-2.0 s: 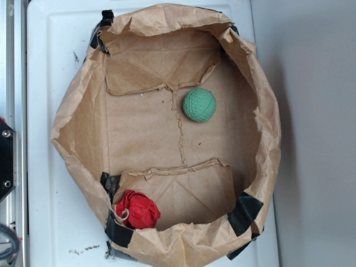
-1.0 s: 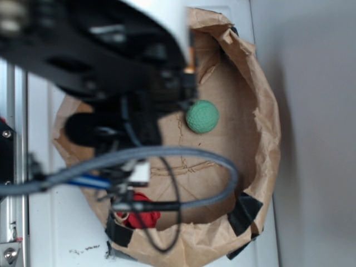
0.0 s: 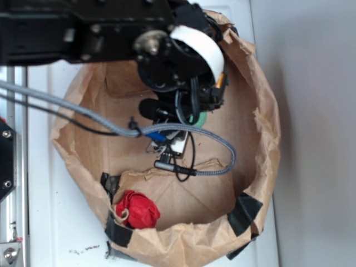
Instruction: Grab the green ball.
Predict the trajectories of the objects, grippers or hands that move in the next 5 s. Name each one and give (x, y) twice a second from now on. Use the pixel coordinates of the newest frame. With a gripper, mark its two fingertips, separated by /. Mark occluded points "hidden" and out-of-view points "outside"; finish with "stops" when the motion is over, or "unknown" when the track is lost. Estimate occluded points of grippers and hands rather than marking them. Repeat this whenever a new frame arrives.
green ball: (190, 114) (187, 114) (184, 114) (157, 111) (113, 108) stops
black robot gripper: (179, 142)/(199, 85) (176, 140)/(197, 88) (172, 139)/(195, 91) (173, 128)/(189, 92) (171, 126)/(189, 81) (169, 131)/(192, 74) (158, 136)/(183, 74) (134, 138)/(164, 75) (115, 136)/(150, 74) (102, 136)/(141, 76) (117, 144)/(147, 89)

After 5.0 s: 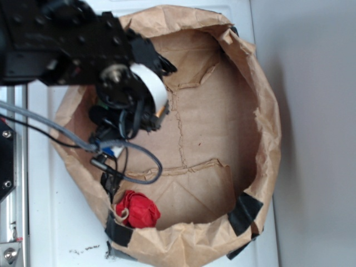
black robot gripper: (117, 144)/(147, 89) (124, 151)/(147, 99) (119, 143)/(136, 81) (122, 143)/(131, 80) (129, 151)/(132, 97) (127, 147)/(130, 104) (120, 146)/(123, 106) (103, 139)/(114, 77) (107, 137)/(118, 73) (119, 143)/(126, 85) (119, 139)/(123, 88)

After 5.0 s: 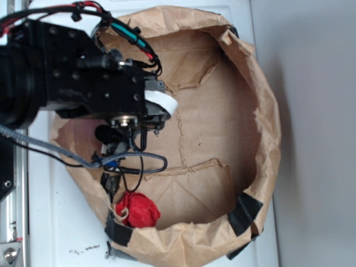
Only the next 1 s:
black robot gripper: (119, 139)/(123, 88) (117, 130)/(121, 94) (113, 129)/(116, 96)

